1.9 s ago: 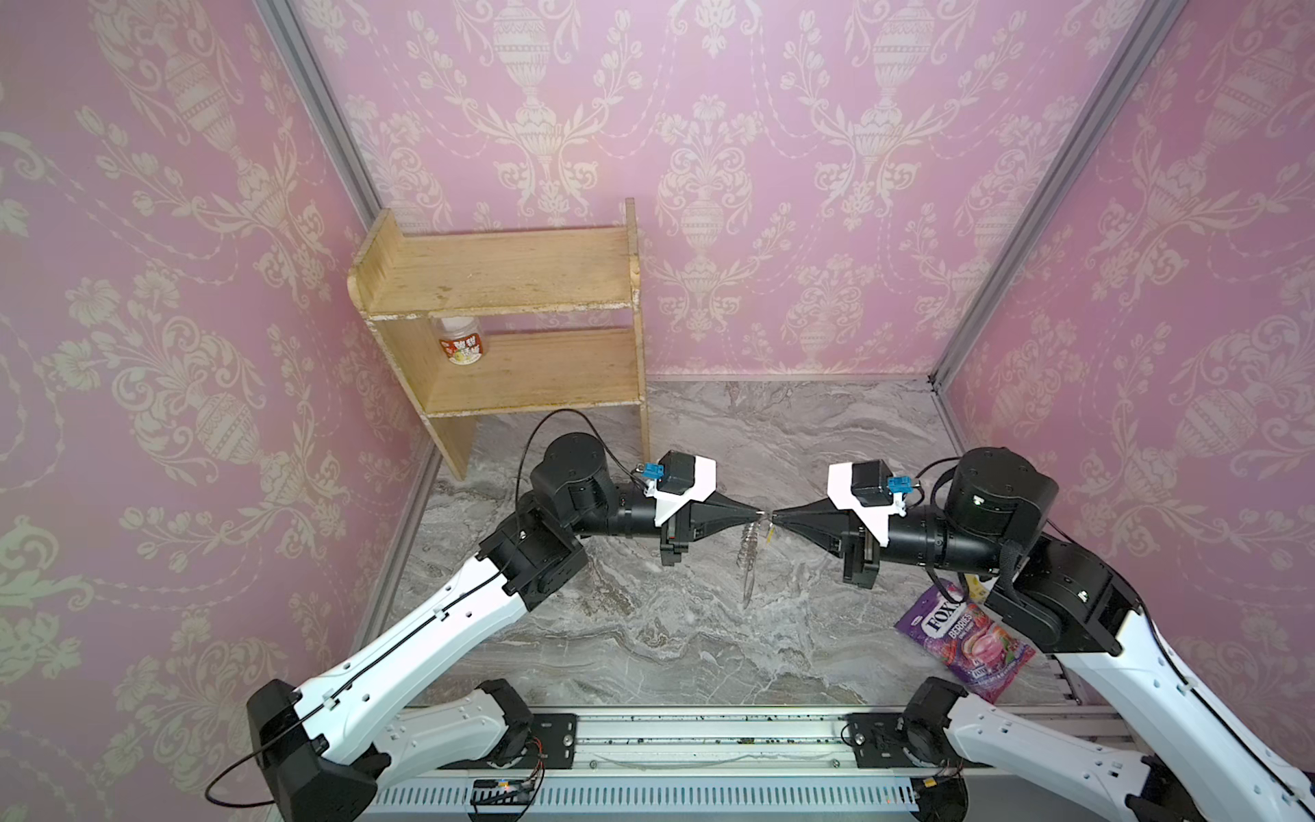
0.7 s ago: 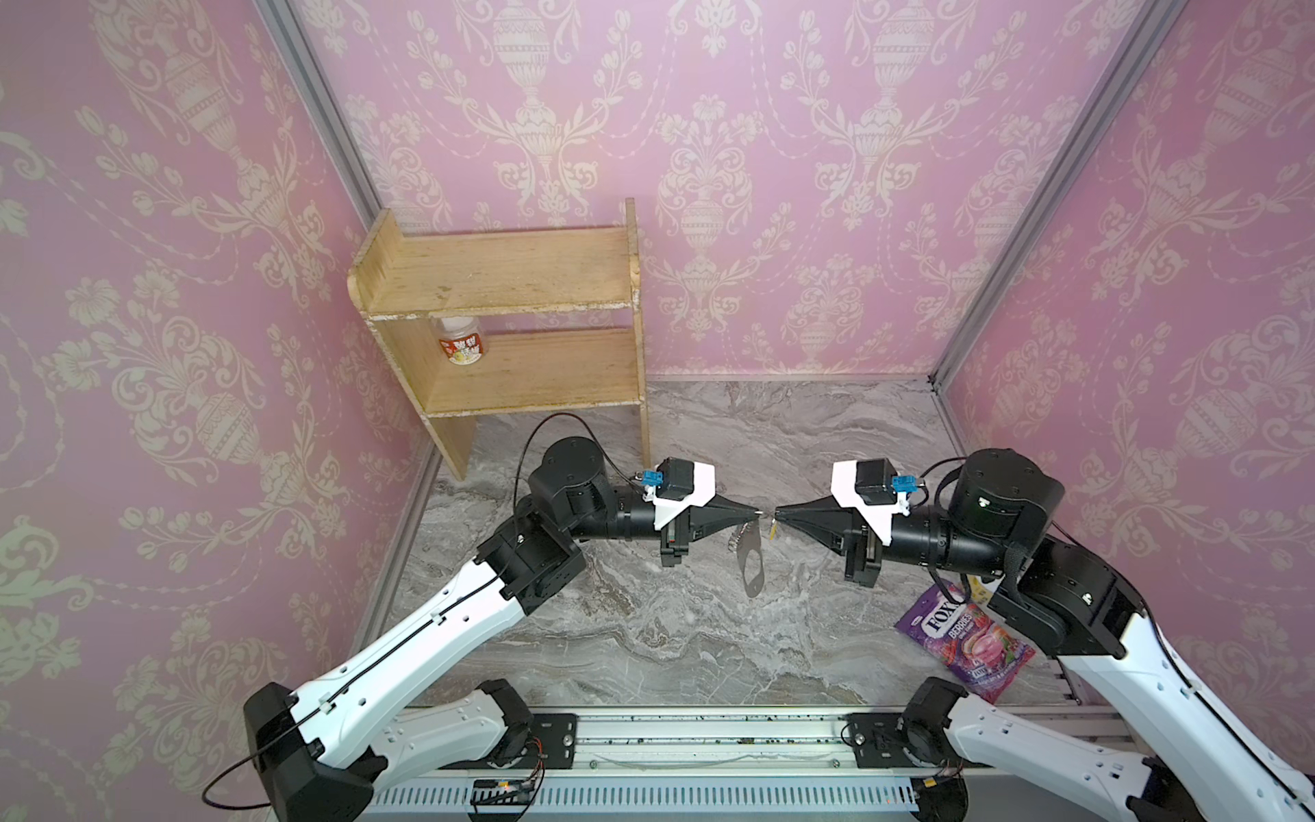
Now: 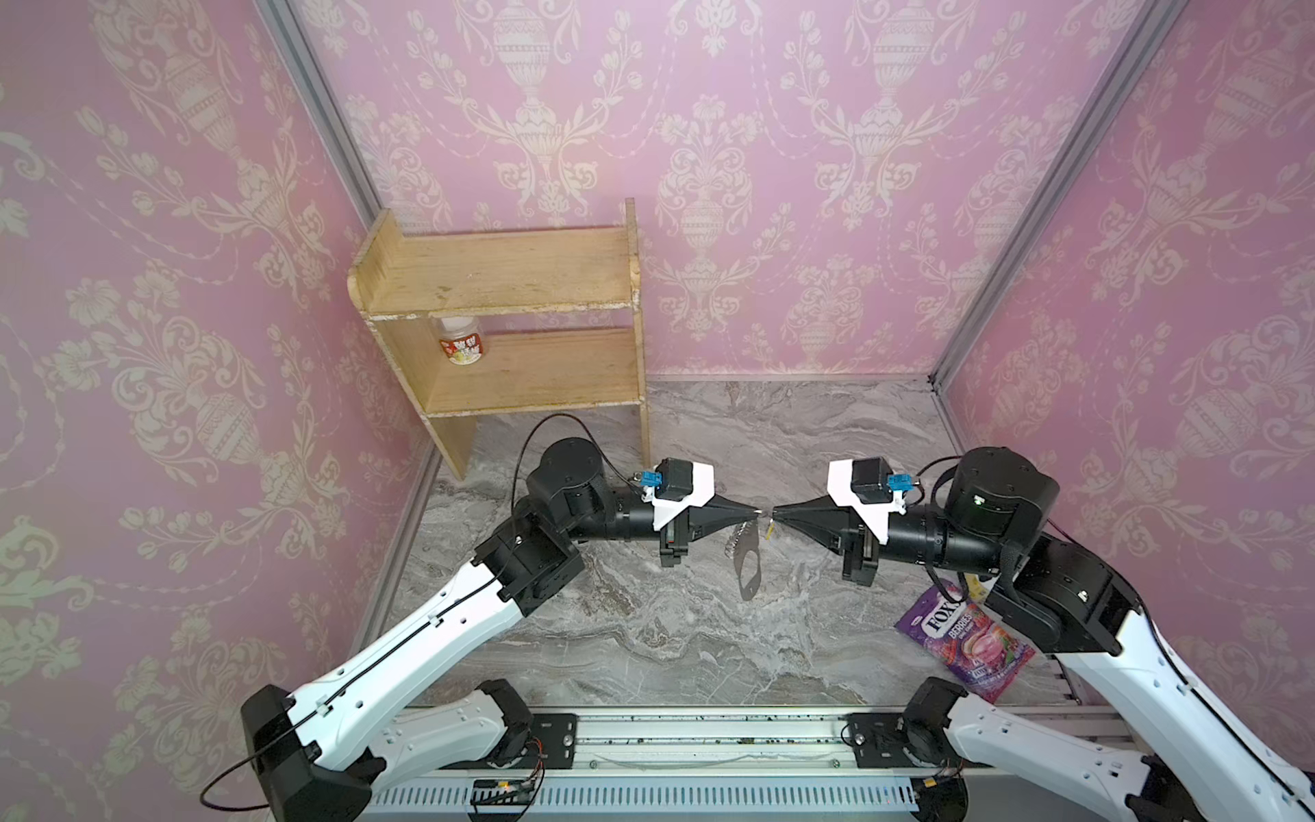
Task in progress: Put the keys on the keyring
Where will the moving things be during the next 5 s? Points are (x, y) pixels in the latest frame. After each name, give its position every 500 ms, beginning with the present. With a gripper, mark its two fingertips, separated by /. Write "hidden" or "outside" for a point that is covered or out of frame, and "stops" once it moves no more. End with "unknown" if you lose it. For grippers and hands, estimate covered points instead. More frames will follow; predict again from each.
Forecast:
metal keyring plate with rings: (746, 557) (746, 551) (748, 552) (754, 551) (763, 546) (760, 511) (744, 519) (744, 526) (758, 526) (752, 527) (745, 528)
robot's left gripper: (756, 514)/(756, 515) (756, 514)/(756, 515) (757, 511)/(757, 512) (760, 513)/(760, 514) (758, 491)/(758, 492) (754, 462)/(754, 463) (758, 482)/(758, 483) stops
robot's right gripper: (774, 514)/(774, 512) (772, 511)/(772, 510) (772, 509)/(772, 507) (766, 508)/(767, 507) (787, 514)/(787, 512) (793, 511)/(794, 510) (784, 484)/(784, 482) stops

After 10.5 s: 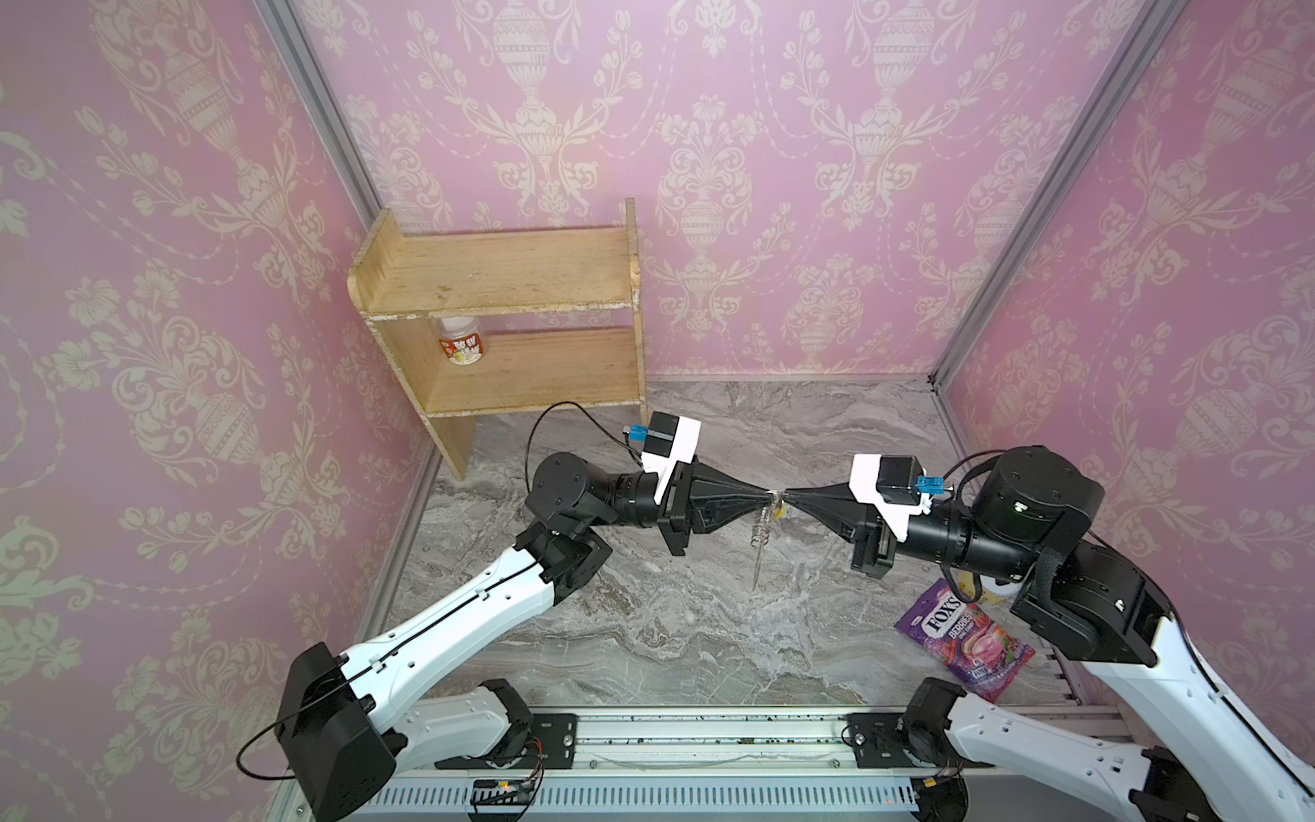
metal keyring plate with rings: (760, 545) (761, 555) (761, 566) (759, 582) (760, 608) (761, 575) (757, 555) stops
key with yellow tag: (779, 510) (793, 519) (796, 529) (788, 544) (781, 569) (771, 527) (762, 509) stops
robot's left gripper: (770, 499)/(770, 500) (773, 511)/(773, 512) (772, 529)/(772, 530) (771, 544)/(771, 545) (769, 563)/(769, 564) (762, 523)/(762, 524) (756, 507)/(756, 507) (758, 508)/(758, 509) stops
robot's right gripper: (786, 493)/(787, 491) (790, 503)/(791, 500) (781, 516)/(781, 514) (770, 514)/(772, 499) (765, 494)/(778, 455) (790, 506)/(808, 467) (786, 508)/(796, 480) (776, 521)/(779, 504) (771, 514)/(772, 507) stops

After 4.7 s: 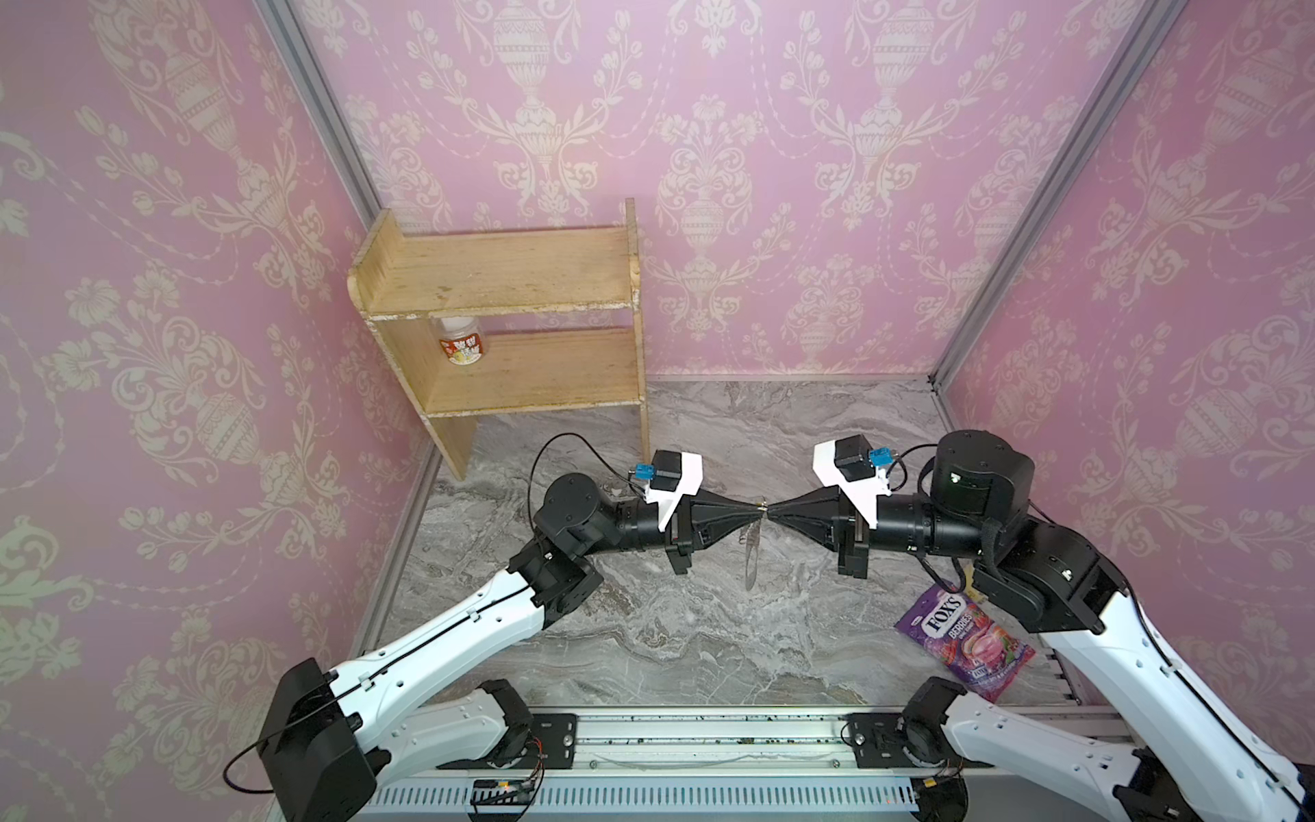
robot's left gripper: (761, 513)/(761, 514) (754, 496)/(759, 523) (745, 460)/(760, 500) (754, 458)/(770, 481) (747, 480)/(763, 490) (746, 494)/(764, 502) (743, 490)/(759, 497) (753, 494)/(766, 499) stops

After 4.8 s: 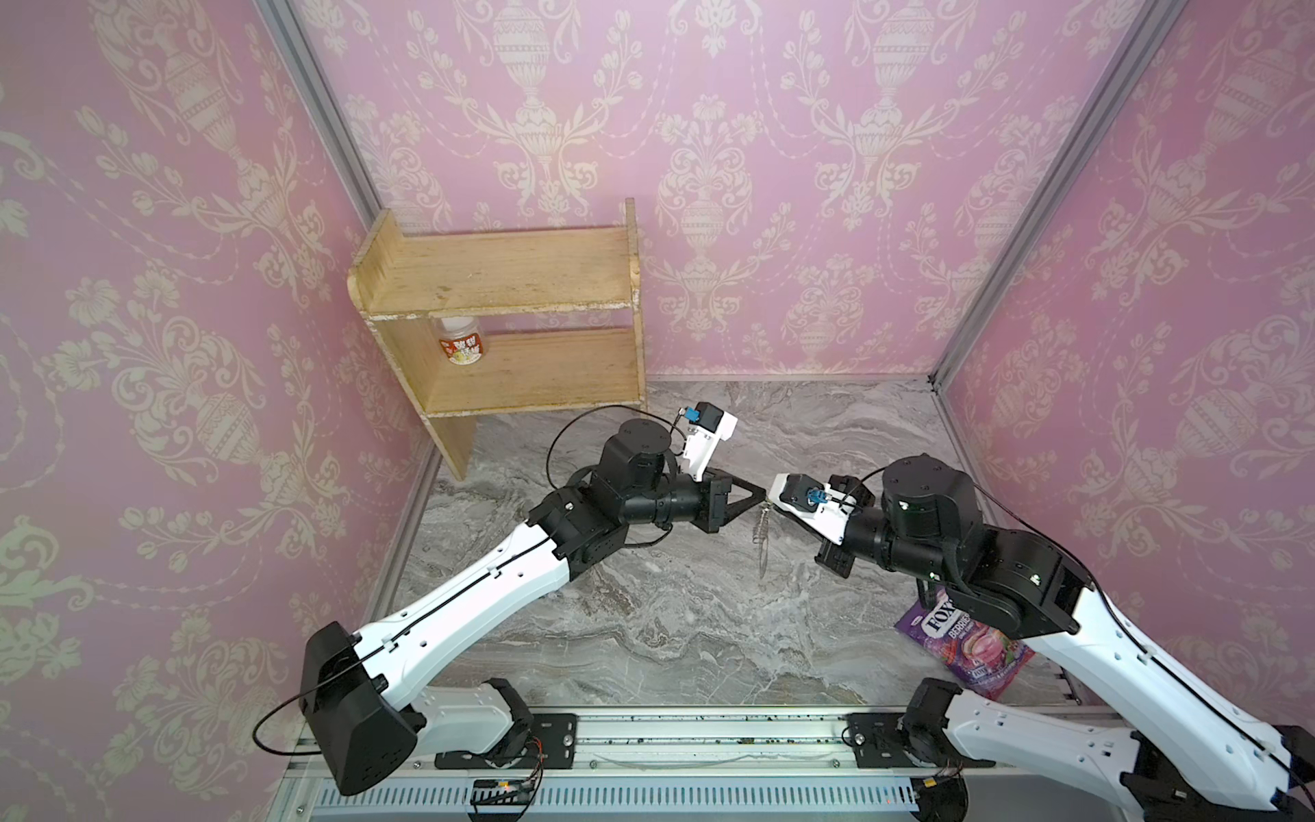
robot's right gripper: (777, 507)/(777, 506) (781, 503)/(786, 494) (761, 538)/(765, 525) (761, 525)/(767, 512) stops

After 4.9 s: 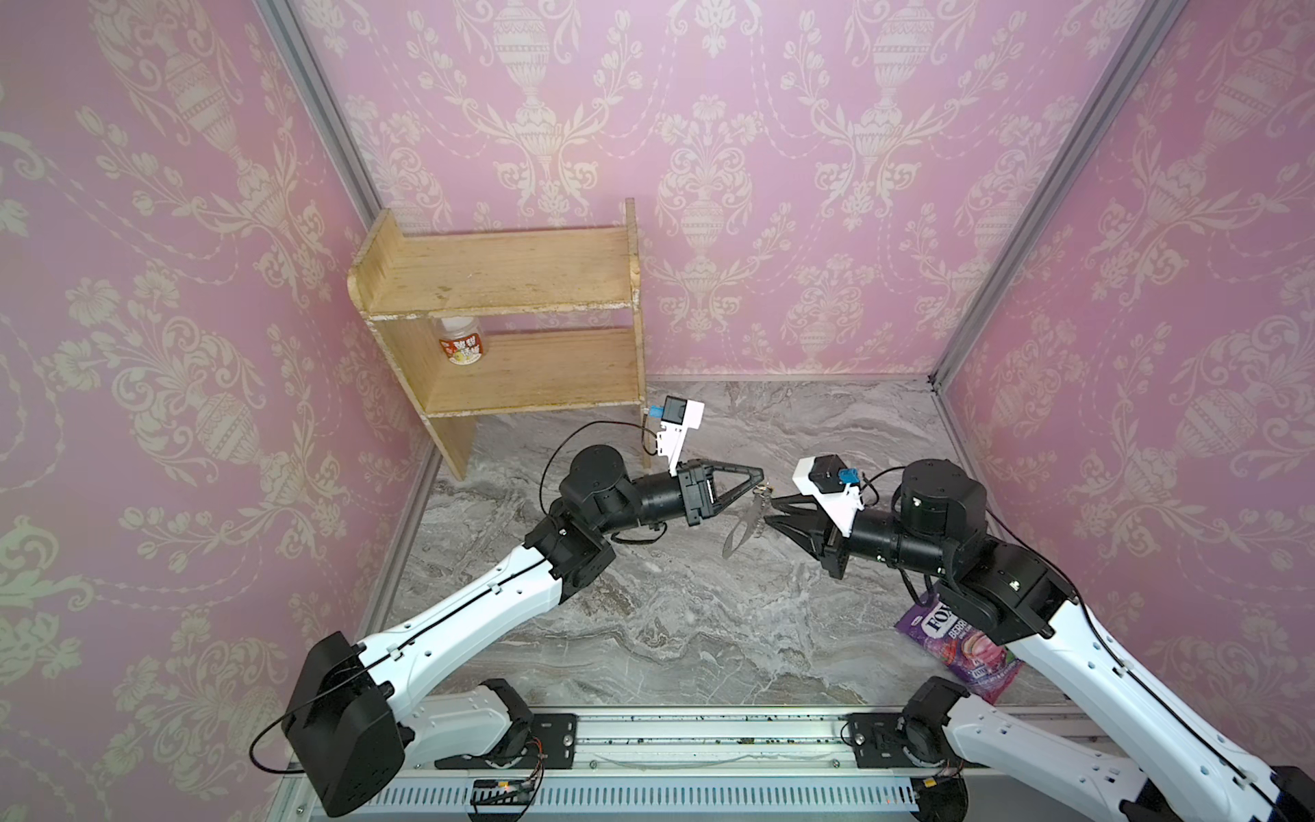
robot's left gripper: (761, 474)/(761, 474) (761, 475)/(761, 475) (761, 475)/(762, 475) (761, 478)/(762, 478) (757, 479)/(757, 479) (758, 478)/(758, 478) (758, 479)/(758, 479) (733, 474)/(747, 480) (732, 500)/(748, 532) (734, 493)/(749, 523) (751, 496)/(759, 515)

